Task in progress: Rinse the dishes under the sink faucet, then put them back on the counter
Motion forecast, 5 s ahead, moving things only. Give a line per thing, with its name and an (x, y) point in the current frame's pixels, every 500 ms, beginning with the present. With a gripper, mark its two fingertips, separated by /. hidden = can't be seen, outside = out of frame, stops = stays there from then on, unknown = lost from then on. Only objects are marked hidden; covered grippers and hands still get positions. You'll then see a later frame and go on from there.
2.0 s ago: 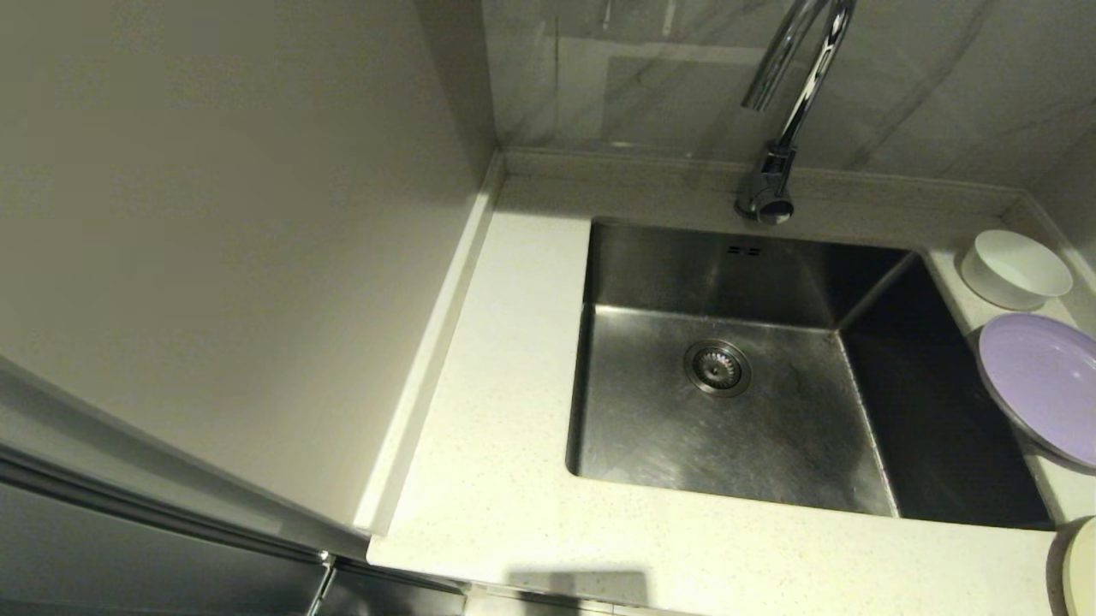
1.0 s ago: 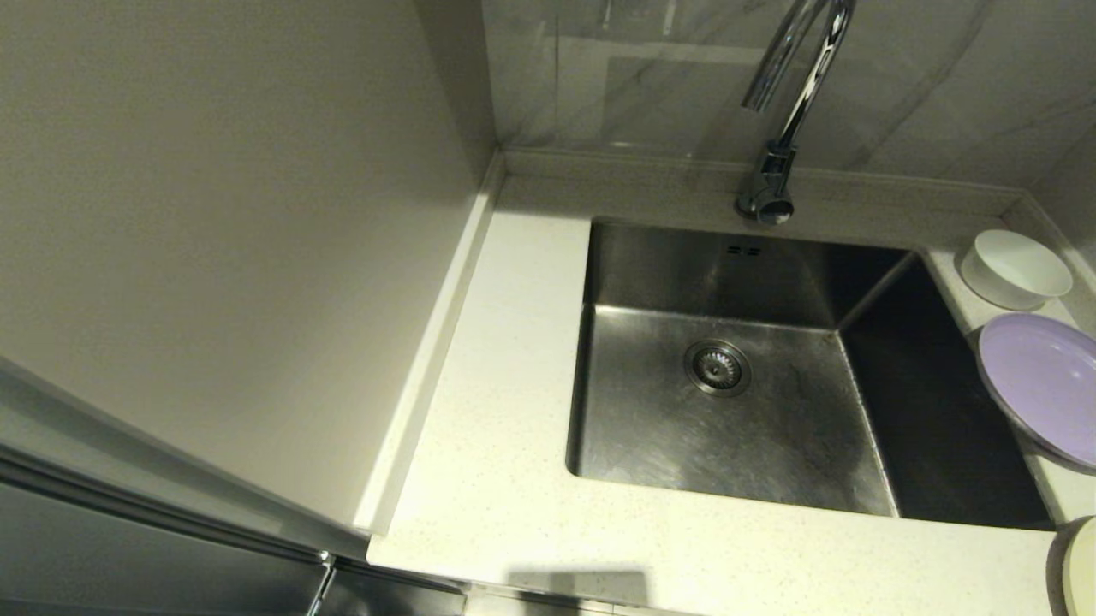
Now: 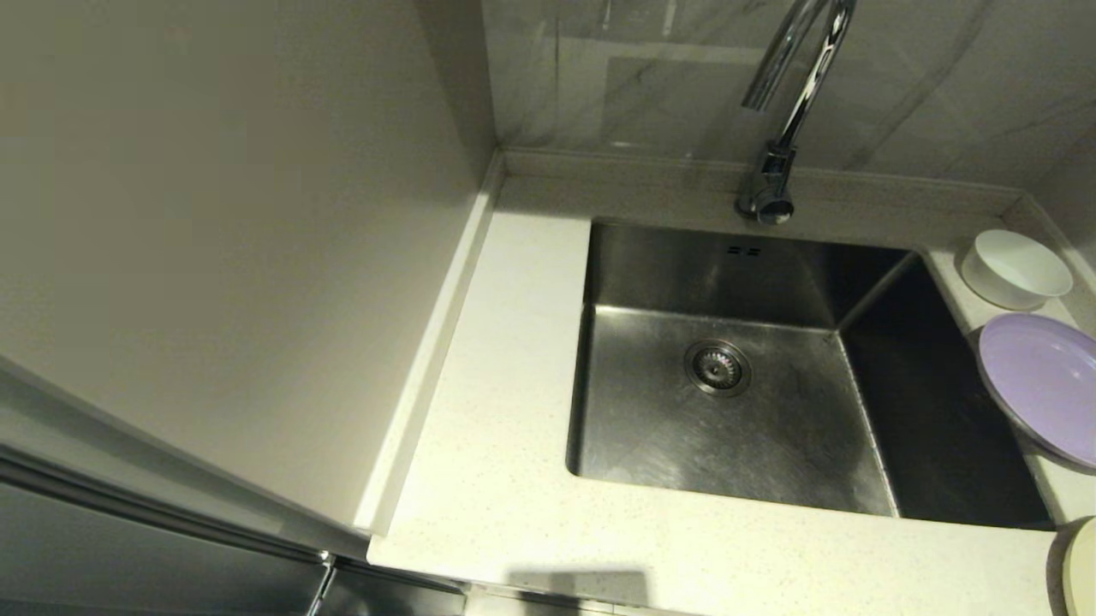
small white bowl: (1017, 270) (1017, 270) (1017, 270) (1018, 270) (1020, 270) (1022, 270) (1025, 260) (1028, 248) (986, 254) (906, 274) (819, 299)
robot's right gripper: outside outside outside outside (1065, 226)/outside (989, 242)/(1069, 216) (972, 283)/(1045, 259) (989, 274)/(993, 272) (962, 237)/(964, 237) (896, 264)/(898, 263) (792, 317)/(793, 316)

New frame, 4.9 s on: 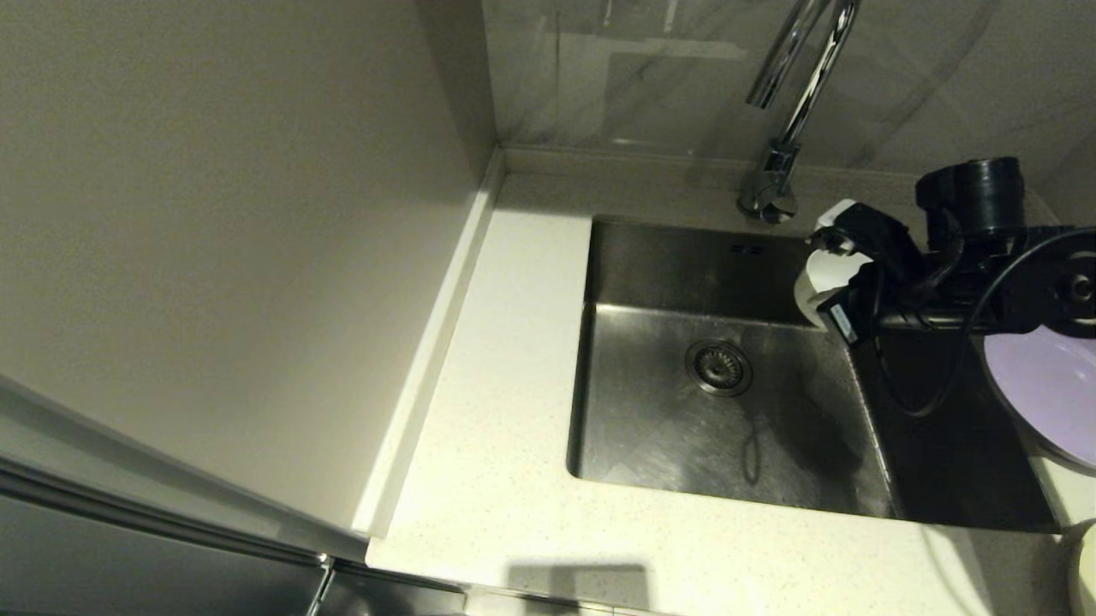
small white bowl: (848, 289) (760, 318) (702, 330) (671, 330) (659, 329) hidden (647, 351) stops
robot's right gripper: (818, 305)/(820, 304) (726, 330)/(727, 329) (673, 359)/(674, 358) (649, 356)/(650, 355) (633, 356)/(634, 355) (626, 363)/(634, 356) (623, 343)/(657, 318) (716, 313)/(778, 281) (965, 462)/(1075, 461) (1073, 541)/outside outside

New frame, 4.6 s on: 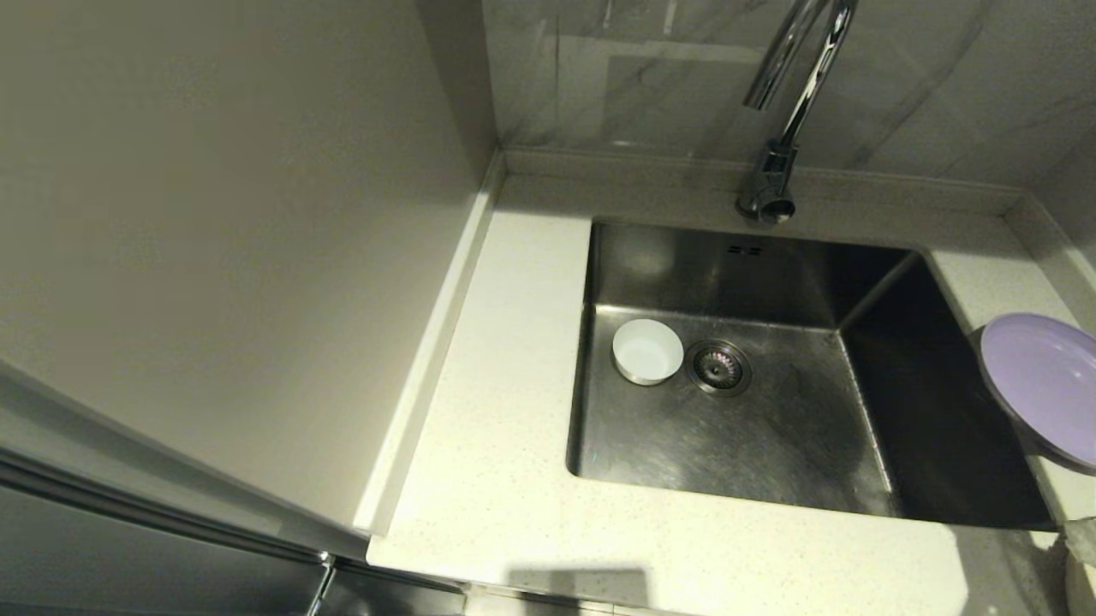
purple plate: (1055, 390) (1055, 390) (1055, 390) (1055, 390) (1055, 390) (1055, 390) (1065, 386) (1061, 389) (1001, 375) (935, 363) (883, 360)
robot's right gripper: (1079, 533)/outside outside (1027, 414)/(1091, 417) (955, 385)/(1047, 388) (945, 353)/(1040, 350) (966, 366)/(1037, 364) (1000, 366)/(1003, 366) (996, 377)/(999, 377) (923, 356)/(926, 355) (853, 354)/(856, 353) (812, 354)/(814, 354)

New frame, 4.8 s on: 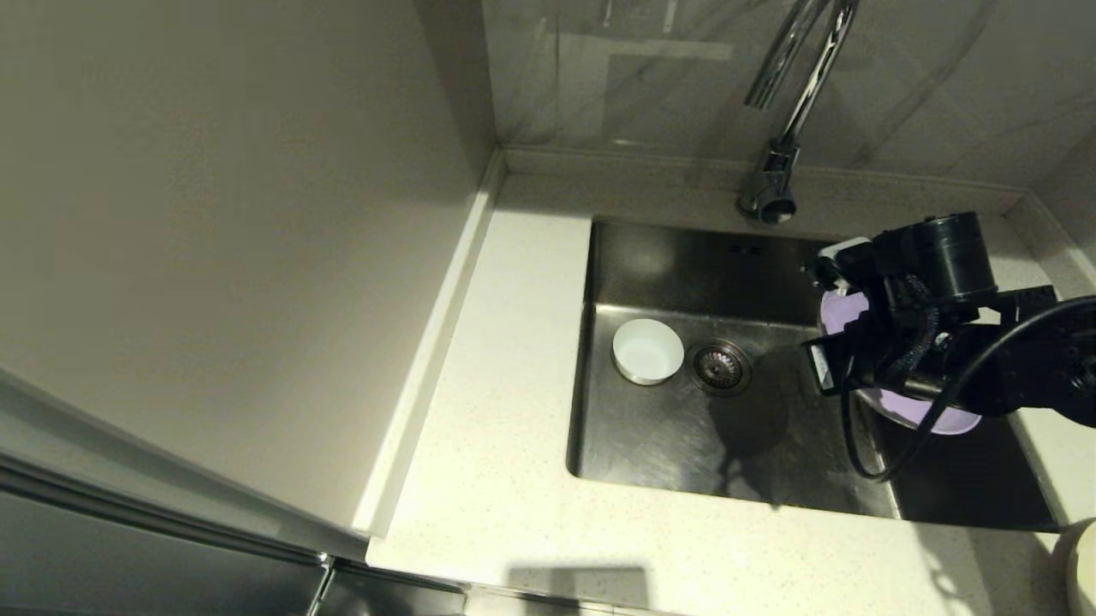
purple plate: (901, 361) (855, 360) (836, 362) (824, 366) (812, 369) stops
robot's right gripper: (827, 351)/(830, 351) (790, 356)/(792, 355) (760, 355)/(762, 354) (763, 366)/(764, 365) (748, 356)/(775, 348) (775, 318)/(830, 304) (1063, 291)/outside outside outside outside outside

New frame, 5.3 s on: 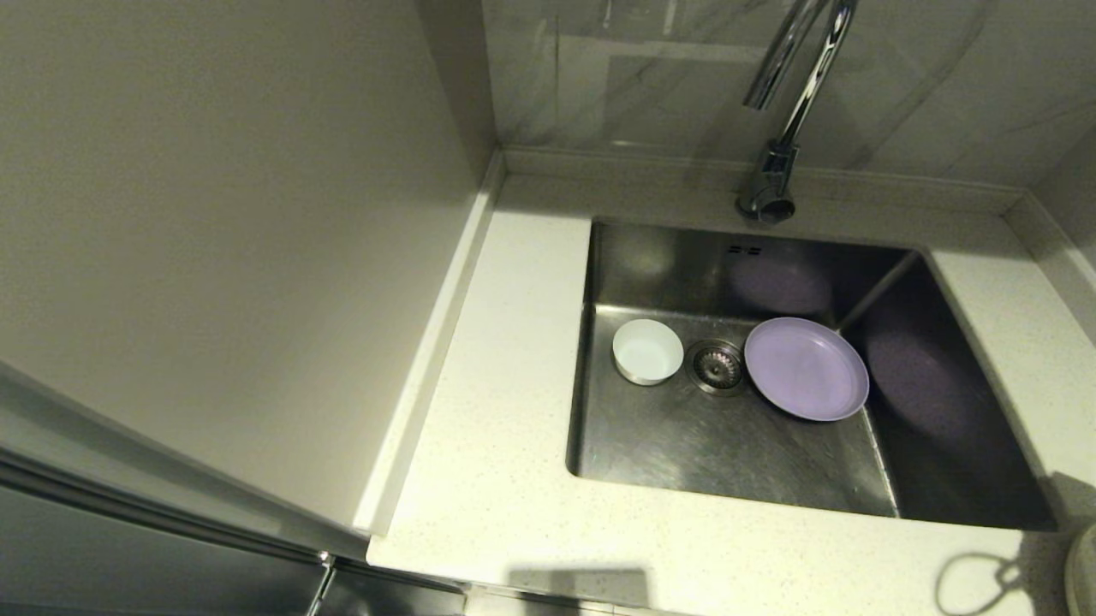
beige plate: (1086, 573) (1086, 573) (1086, 573) (1086, 573) (1086, 573) (1087, 570) (1091, 549) (1076, 497) (1014, 448) (911, 403) (861, 399)
robot's right gripper: outside (1084, 543)/outside (1053, 526)/outside (1028, 507)/outside (1028, 507)/outside (1061, 503)/outside (1078, 497)/(1081, 498) (1018, 459)/(1022, 460) (945, 416)/(947, 416) (826, 381)/(828, 381) (774, 372)/(776, 372)

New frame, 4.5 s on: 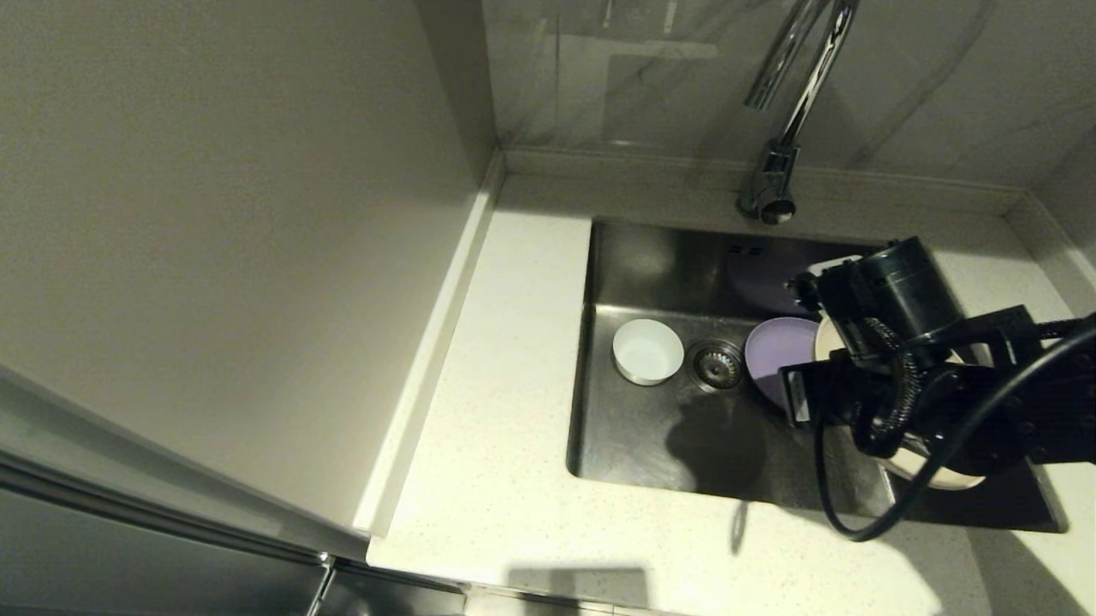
beige plate: (904, 400) (858, 399) (812, 397) (775, 397) (772, 404) stops
robot's right gripper: (820, 379)/(822, 378) (772, 374)/(774, 374) (726, 377)/(727, 376) (712, 379)/(713, 379) (704, 390)/(717, 390) (709, 371)/(754, 368) (805, 344)/(885, 335) outside outside outside outside

